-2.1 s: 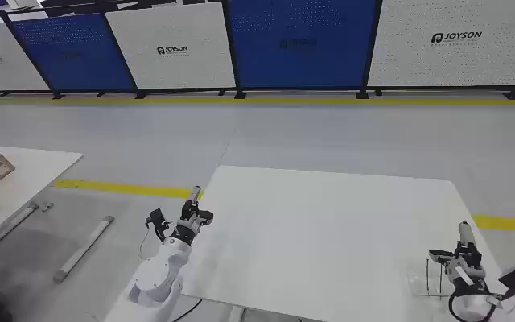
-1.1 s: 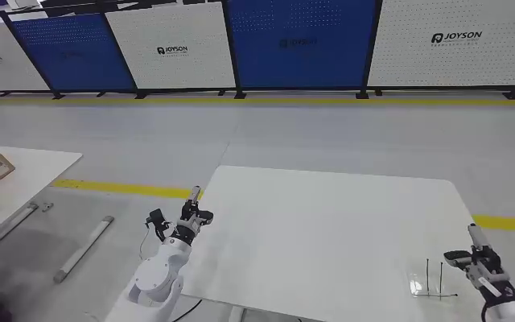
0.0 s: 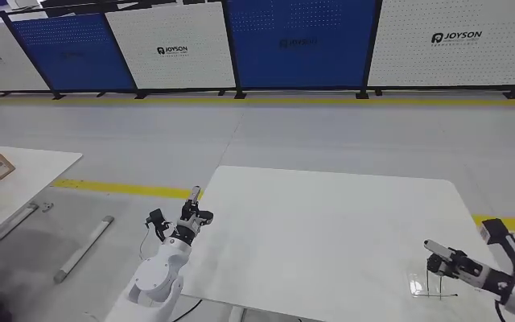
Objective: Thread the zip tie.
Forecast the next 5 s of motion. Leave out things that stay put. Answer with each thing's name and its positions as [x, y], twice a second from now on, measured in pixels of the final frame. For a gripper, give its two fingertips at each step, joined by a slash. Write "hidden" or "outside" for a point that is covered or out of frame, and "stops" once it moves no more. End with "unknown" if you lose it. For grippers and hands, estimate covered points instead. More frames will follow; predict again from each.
robot's right gripper: [427, 243]/[429, 260] [439, 267]/[443, 278] [460, 271]/[469, 278] [450, 277]/[469, 288] [441, 284]/[468, 297] [441, 284]/[468, 300] [443, 280]/[469, 303] [448, 282]/[479, 305] [448, 281]/[478, 303] [448, 282]/[469, 300] [446, 284]/[464, 298]

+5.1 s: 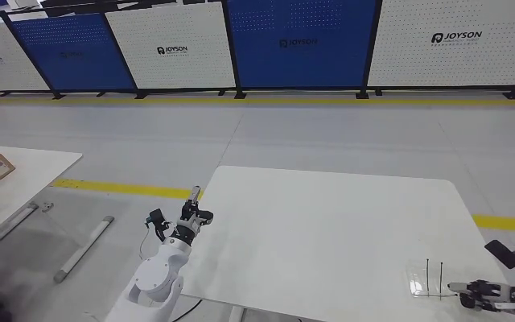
black zip tie: [435, 295] [435, 295] [437, 294] [442, 290] [449, 285] [440, 276] [414, 269] [396, 265] [378, 250] [359, 236] [346, 239]
robot's right gripper: [448, 285]/[462, 297] [450, 290]/[457, 296] [454, 293]/[455, 293] [466, 285]/[466, 286] [474, 285]/[474, 285] [469, 276]/[469, 276] [423, 270]/[423, 271] [410, 261]/[410, 261] [384, 246]/[385, 245] [379, 228]/[380, 227] [360, 234]/[360, 234]

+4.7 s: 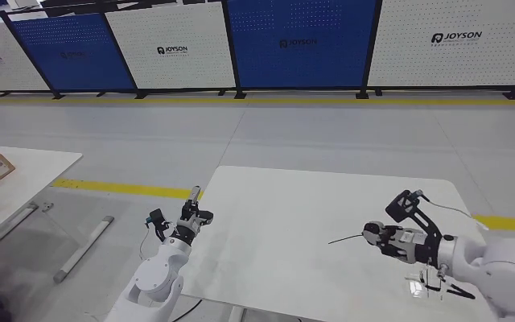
black zip tie: [347, 238] [342, 237] [328, 225] [321, 228] [321, 228] [321, 228] [321, 225] [316, 226] [311, 226] [306, 227] [306, 227]
robot's left gripper: [207, 211]/[198, 184] [207, 211]/[198, 184] [207, 211]/[198, 184] [209, 210]/[199, 183] [240, 221]/[243, 189] [241, 222]/[243, 189] [246, 226]/[247, 192] [254, 245]/[256, 209] [266, 245]/[265, 208] [279, 249]/[278, 209] [298, 253]/[290, 206]
robot's right gripper: [362, 233]/[362, 233] [360, 232]/[360, 232] [334, 221]/[334, 221] [332, 222]/[332, 222] [332, 222]/[332, 222] [332, 222]/[332, 222] [332, 220]/[332, 220] [324, 221]/[324, 220] [316, 221]/[316, 221] [308, 223]/[308, 223] [308, 223]/[308, 223]

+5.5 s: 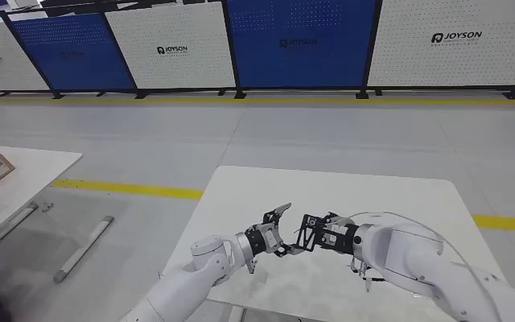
black zip tie: [306, 227] [306, 227] [306, 227] [306, 227] [306, 227] [306, 227] [305, 228] [299, 226] [291, 225] [284, 223] [279, 221]
robot's left gripper: [304, 248]/[289, 200] [310, 247]/[291, 198] [306, 236]/[297, 210] [305, 226]/[305, 226] [310, 246]/[298, 210] [311, 240]/[303, 214] [308, 227]/[308, 226] [306, 225]/[306, 225] [294, 220]/[294, 220] [290, 220]/[290, 220] [284, 220]/[284, 219]
robot's right gripper: [308, 223]/[308, 223] [308, 223]/[308, 223] [308, 223]/[308, 223] [308, 223]/[308, 223] [308, 223]/[308, 223] [308, 223]/[308, 223] [308, 223]/[308, 223] [306, 232]/[311, 214] [318, 244]/[344, 198] stops

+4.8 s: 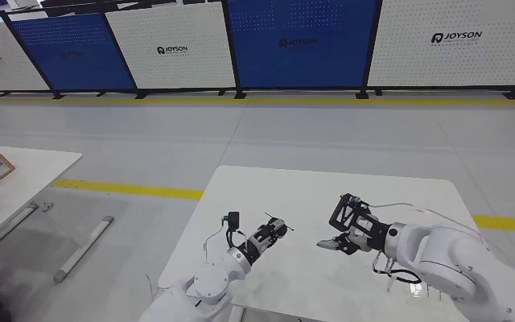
black zip tie: [279, 221] [279, 221] [279, 221] [279, 221] [279, 221] [280, 223] [284, 225] [289, 227] [292, 229] stops
robot's left gripper: [284, 219]/[284, 219] [284, 220]/[284, 219] [284, 220]/[284, 219] [284, 220]/[284, 219] [284, 220]/[284, 219] [285, 221]/[285, 221] [292, 226]/[292, 226] [296, 227]/[296, 227] stops
robot's right gripper: [318, 245]/[344, 199] [327, 240]/[346, 214] [336, 241]/[342, 233] [334, 246]/[333, 251] [333, 238]/[326, 251] [314, 235]/[314, 256] [306, 237]/[310, 258] [302, 229]/[308, 251] [302, 230]/[307, 251] [305, 229]/[309, 248] [303, 239]/[303, 239]

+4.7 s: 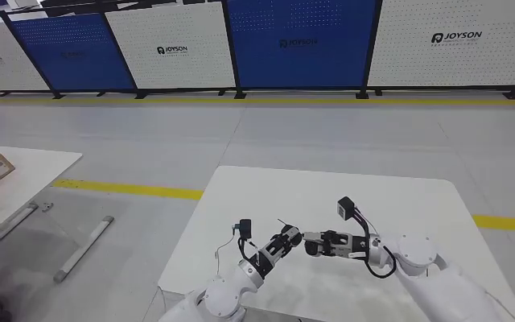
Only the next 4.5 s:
robot's left gripper: [299, 227]/[299, 227] [298, 226]/[298, 226] [293, 235]/[299, 222] [296, 243]/[302, 228] [290, 234]/[295, 218] [292, 236]/[297, 221] [301, 233]/[302, 231] [301, 234]/[302, 231] [302, 234]/[302, 234] [297, 231]/[297, 231]
robot's right gripper: [302, 234]/[305, 246] [302, 240]/[302, 240] [304, 242]/[304, 242] [307, 243]/[307, 243] [307, 243]/[307, 243] [307, 243]/[307, 243] [307, 243]/[307, 243] [307, 243]/[307, 243] [307, 243]/[307, 243] [316, 230]/[317, 246]

